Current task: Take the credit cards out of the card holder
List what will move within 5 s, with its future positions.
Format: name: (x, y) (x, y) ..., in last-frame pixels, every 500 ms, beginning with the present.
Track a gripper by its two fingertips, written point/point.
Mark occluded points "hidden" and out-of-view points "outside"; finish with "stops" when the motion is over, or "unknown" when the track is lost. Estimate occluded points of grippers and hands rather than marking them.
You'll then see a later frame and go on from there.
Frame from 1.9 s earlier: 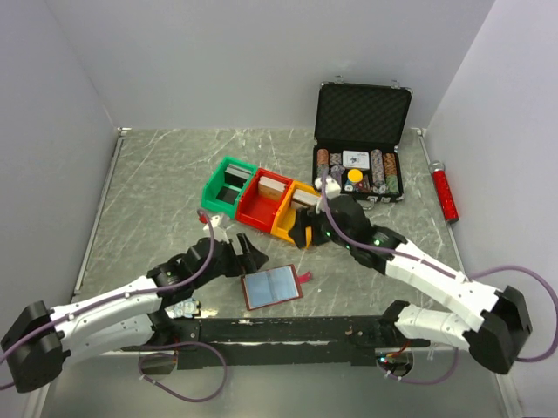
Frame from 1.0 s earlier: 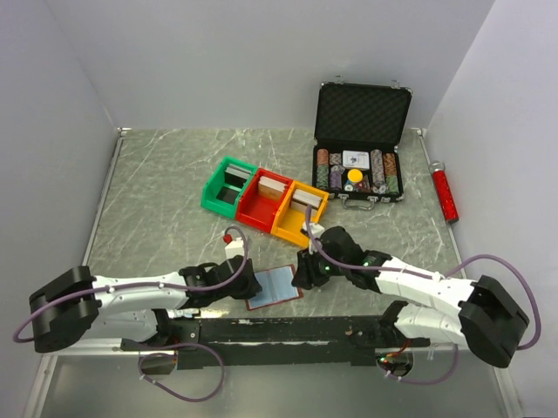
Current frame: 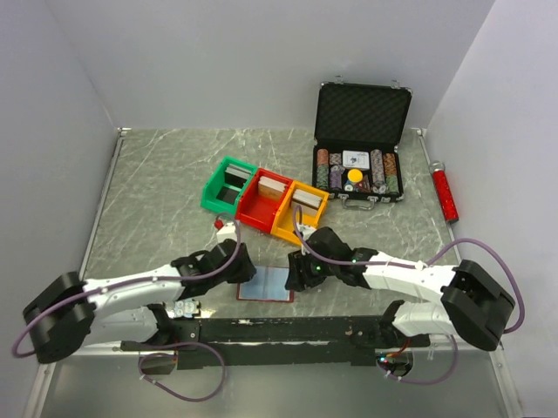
robot's left gripper: (249, 270)/(255, 270) (263, 274)/(276, 276) (264, 277)/(276, 279) (263, 279)/(276, 280) (262, 280)/(275, 282) (265, 278)/(279, 280) (268, 278)/(283, 281) (270, 279)/(281, 282) (272, 276)/(286, 280) (275, 278)/(283, 280) (268, 279)/(275, 280)
robot's right gripper: (286, 286)/(297, 282) (293, 280)/(307, 277) (296, 284)/(304, 282) (298, 285)/(298, 285) (294, 274)/(294, 274) stops

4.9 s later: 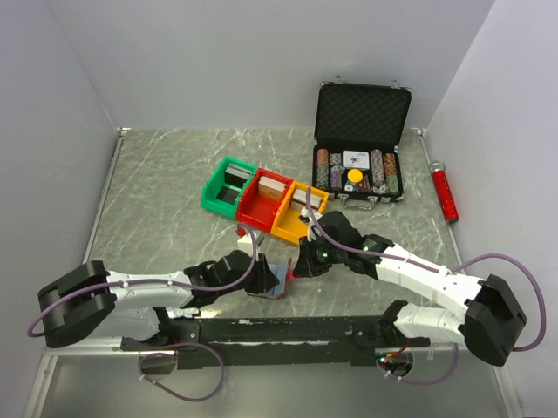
red card holder: (270, 280) (270, 278) (271, 278) (272, 277) (275, 273) (278, 269) (279, 268) (280, 267) (280, 267) (281, 266) (286, 271)
robot's left gripper: (274, 279)/(278, 280) (261, 280)/(273, 282) (270, 279)/(284, 283) (274, 281)/(284, 283) (276, 278)/(278, 278) (272, 278)/(282, 280) (269, 276)/(278, 277) (263, 272)/(274, 273) (259, 269)/(273, 269) (247, 271)/(263, 270) (257, 269)/(272, 270)
robot's right gripper: (294, 273)/(294, 273) (293, 270)/(293, 270) (293, 271)/(293, 271) (293, 271)/(293, 271) (293, 271)/(293, 271) (294, 272)/(294, 272) (295, 273)/(295, 273) (298, 277)/(298, 277) (301, 277)/(301, 277) (302, 277)/(302, 277) (308, 280)/(309, 280)

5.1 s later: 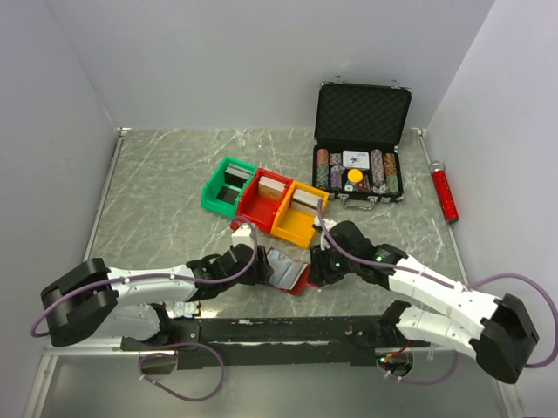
silver credit card: (278, 265) (278, 266) (277, 266) (276, 266) (275, 267) (275, 267) (276, 268) (272, 274) stops
robot's left gripper: (258, 269)/(272, 270) (261, 265)/(274, 266) (262, 266)/(272, 267) (263, 271)/(263, 271) (249, 273)/(250, 273) (248, 259)/(264, 259) (263, 263)/(268, 264) (254, 277)/(254, 277) (240, 278)/(249, 277) (261, 270)/(262, 271) (265, 273)/(265, 273)
robot's right gripper: (308, 280)/(314, 277) (298, 272)/(298, 272) (293, 282)/(293, 282) (293, 290)/(294, 290) (294, 280)/(299, 279) (307, 279)/(318, 279) (307, 279)/(317, 279) (303, 274)/(312, 273) (307, 266)/(320, 264) (282, 260)/(290, 259) (276, 275)/(283, 274)

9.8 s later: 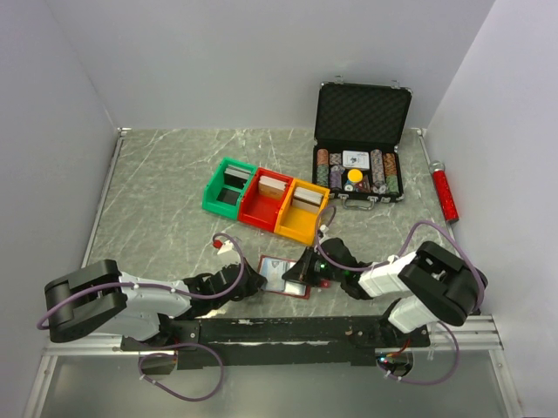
red card holder: (284, 277) (284, 277) (284, 278) (283, 278) (280, 278) (274, 279) stops
silver credit card: (276, 274) (277, 275) (280, 276) (285, 278) (292, 277) (292, 266) (293, 241) (295, 225) (298, 219) (296, 205) (302, 205)
robot's left gripper: (265, 279)/(265, 279) (263, 280)/(265, 280) (263, 281)/(263, 281) (262, 281)/(262, 281) (256, 282)/(266, 279) (242, 280)/(257, 277) (239, 262)/(256, 260) (227, 249)/(245, 247) (227, 250)/(244, 249) (225, 250)/(242, 249) (231, 256)/(248, 256)
robot's right gripper: (282, 276)/(282, 276) (283, 276)/(283, 276) (286, 276)/(286, 276) (290, 277)/(290, 277) (298, 277)/(298, 277) (300, 268)/(300, 268) (296, 232)/(296, 232) (300, 228)/(300, 228) (302, 217)/(302, 217) (300, 203)/(300, 203) (304, 205)/(304, 205)

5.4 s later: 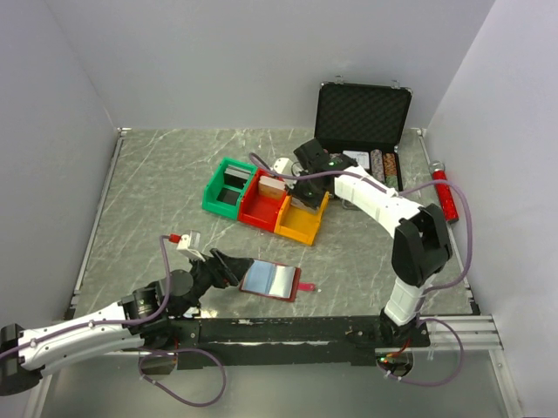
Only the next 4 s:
robot's left gripper: (235, 258)/(252, 258) (237, 259)/(254, 259) (238, 260)/(256, 260) (238, 260)/(256, 260) (238, 260)/(255, 260) (238, 260)/(255, 260) (238, 261)/(256, 261) (238, 261)/(256, 261) (223, 239)/(244, 232)
robot's right gripper: (307, 205)/(307, 205) (306, 208)/(306, 208) (306, 206)/(306, 206) (306, 206)/(306, 206) (306, 208)/(306, 208) (308, 206)/(308, 205) (310, 201)/(310, 200) (307, 196)/(308, 194) (309, 212)/(333, 195)

